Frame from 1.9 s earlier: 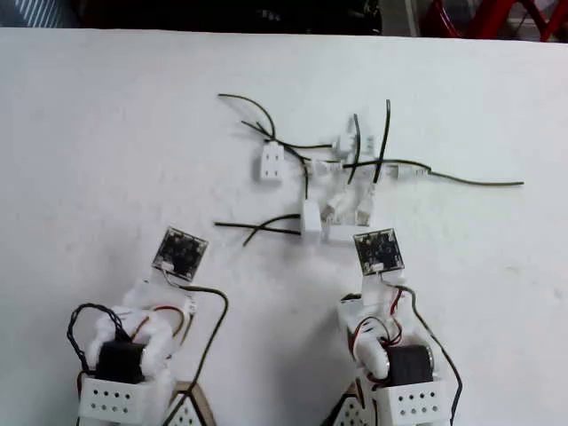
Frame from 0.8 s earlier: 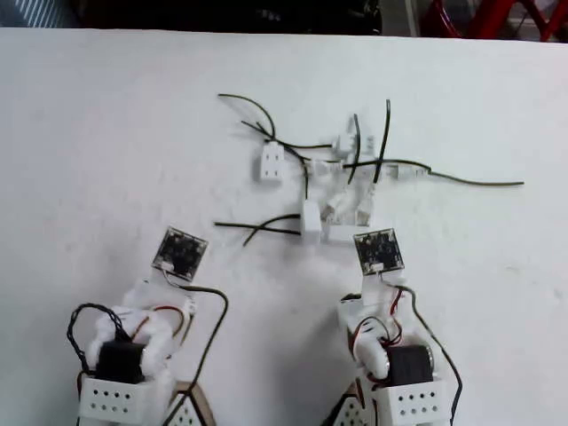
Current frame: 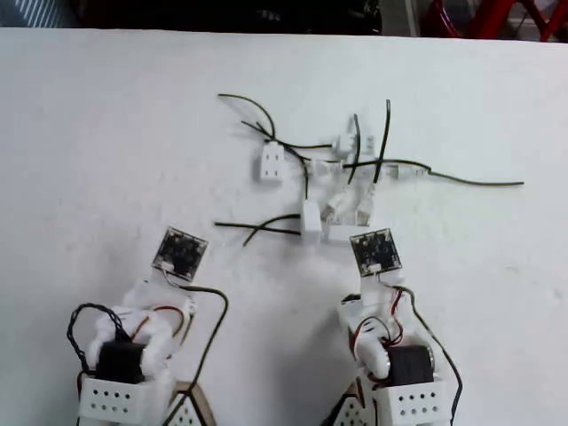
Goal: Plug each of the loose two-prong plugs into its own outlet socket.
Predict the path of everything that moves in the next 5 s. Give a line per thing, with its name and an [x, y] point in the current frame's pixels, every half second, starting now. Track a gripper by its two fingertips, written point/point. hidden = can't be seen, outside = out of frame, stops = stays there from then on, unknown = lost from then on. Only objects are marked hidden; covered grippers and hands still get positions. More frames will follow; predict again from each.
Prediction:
white plug with black cord: [335, 203] [335, 203] hidden [335, 203] [335, 203] [335, 203] hidden hidden hidden [377, 258] [350, 255]
white plug with black cord: [325, 167] [325, 167] [325, 167] hidden hidden hidden hidden [296, 187] stops
white outlet socket with black cord: [311, 221] [311, 221] [311, 221] [311, 221] [311, 221] [311, 221] [307, 226] [304, 231] stops
white outlet socket with black cord: [347, 234] [347, 234] [347, 234] [347, 234] [347, 234] [347, 234] [346, 245] [345, 256] [345, 256] [345, 256] hidden
left gripper: [165, 286]/[172, 288] [165, 286]/[172, 288] [165, 286]/[172, 288] [165, 286]/[172, 288] [165, 286]/[172, 288] [165, 286]/[172, 288] [165, 286]/[172, 288] [165, 286]/[172, 288] [165, 286]/[172, 288] [167, 264]/[174, 267] [191, 225]/[197, 227]
right gripper: [356, 294]/[363, 293] [367, 254]/[375, 252] [343, 218]/[357, 217] [329, 207]/[354, 209] [325, 209]/[351, 211] [329, 209]/[343, 210] [340, 203]/[352, 203] [351, 197]/[360, 196] [370, 236]/[381, 233] [373, 260]/[384, 256] [336, 246]/[349, 238]

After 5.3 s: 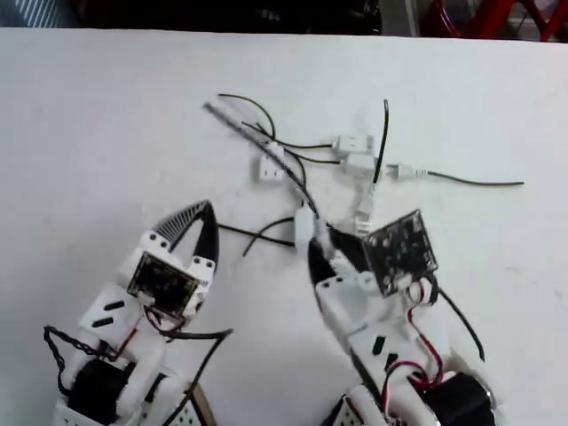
white plug with black cord: [334, 254] [271, 288] [269, 284] [303, 252] [355, 209] [374, 206] stops
left gripper: [206, 201]/[210, 202] [226, 205]/[256, 217] [245, 227]/[271, 244] [240, 229]/[265, 245] [232, 214]/[257, 226] [263, 204]/[288, 213] [272, 179]/[297, 187] [264, 168]/[290, 175] [262, 169]/[288, 177] [251, 181]/[275, 192] [239, 199]/[261, 215]
right gripper: [314, 238]/[328, 227] [257, 284]/[270, 272] [255, 288]/[270, 271] [291, 255]/[306, 244] [347, 205]/[362, 205] [366, 201]/[381, 204] stops

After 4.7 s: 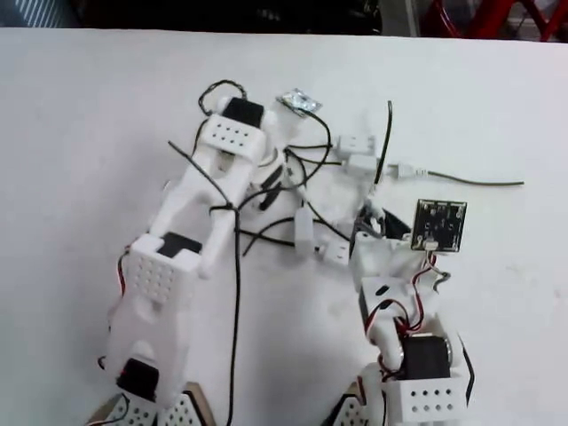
white plug with black cord: [374, 206] [372, 206] [367, 207] [338, 212] [309, 217] hidden hidden hidden hidden hidden hidden
left gripper: [241, 194]/[264, 209] [238, 202]/[260, 218] [241, 203]/[254, 212] [181, 219]/[197, 225] [120, 235]/[141, 238] [94, 250]/[116, 250] [83, 259]/[106, 257] stops
right gripper: [366, 202]/[380, 206] [364, 203]/[378, 207] [359, 205]/[374, 208] [330, 212]/[343, 211] [301, 220]/[313, 213] [272, 219]/[284, 211] [253, 218]/[263, 209] [249, 216]/[259, 207] [246, 215]/[256, 206] [243, 212]/[253, 203] [240, 210]/[250, 201]

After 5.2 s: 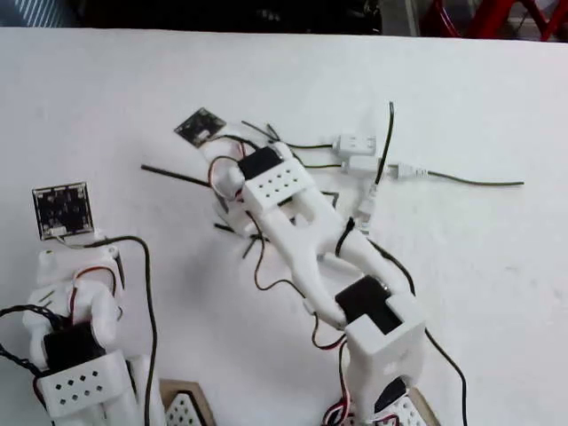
right gripper: [240, 209]/[249, 201] [240, 209]/[249, 201] [240, 214]/[250, 205] [240, 213]/[249, 204] [242, 210]/[252, 201] [244, 213]/[254, 204] [246, 218]/[256, 209] [249, 228]/[259, 219] [246, 216]/[256, 207] [224, 174]/[234, 165] [207, 158]/[219, 149]

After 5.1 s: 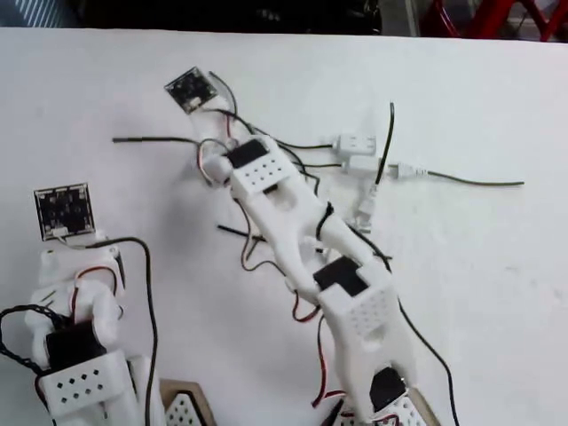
white plug with black cord: hidden hidden [296, 185] hidden hidden [305, 158] [310, 166] [356, 189] [377, 211] [382, 214] [384, 213]
right gripper: [204, 155]/[216, 146] [265, 162]/[280, 154] [299, 170]/[316, 162] [294, 178]/[309, 172] [289, 187]/[303, 183] [299, 159]/[311, 156] [305, 161]/[315, 169] [353, 183]/[359, 194] [372, 194]/[384, 218] [384, 208]/[387, 212] [396, 231]/[384, 200]

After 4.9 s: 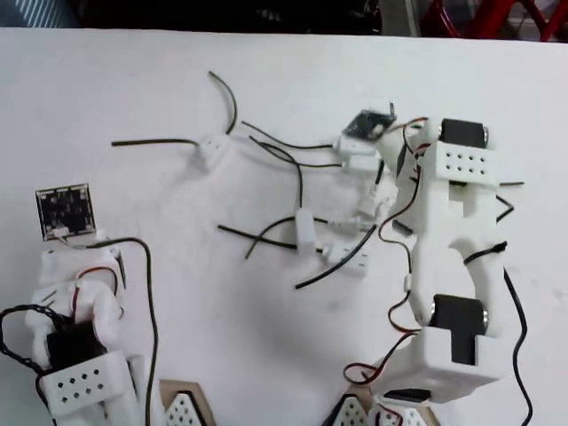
white plug with black cord: [384, 213] [384, 213] [385, 214] [388, 220] [390, 227] [392, 241] [393, 251] [392, 256] [390, 256] stops
right gripper: [397, 230]/[383, 199] [394, 234]/[385, 204] [391, 239]/[388, 210] [391, 242]/[391, 217] [390, 246]/[394, 224] [390, 255]/[395, 237] [391, 260]/[396, 247] [393, 262]/[398, 249] [390, 262]/[395, 250] [387, 263]/[392, 250] [385, 263]/[390, 250]

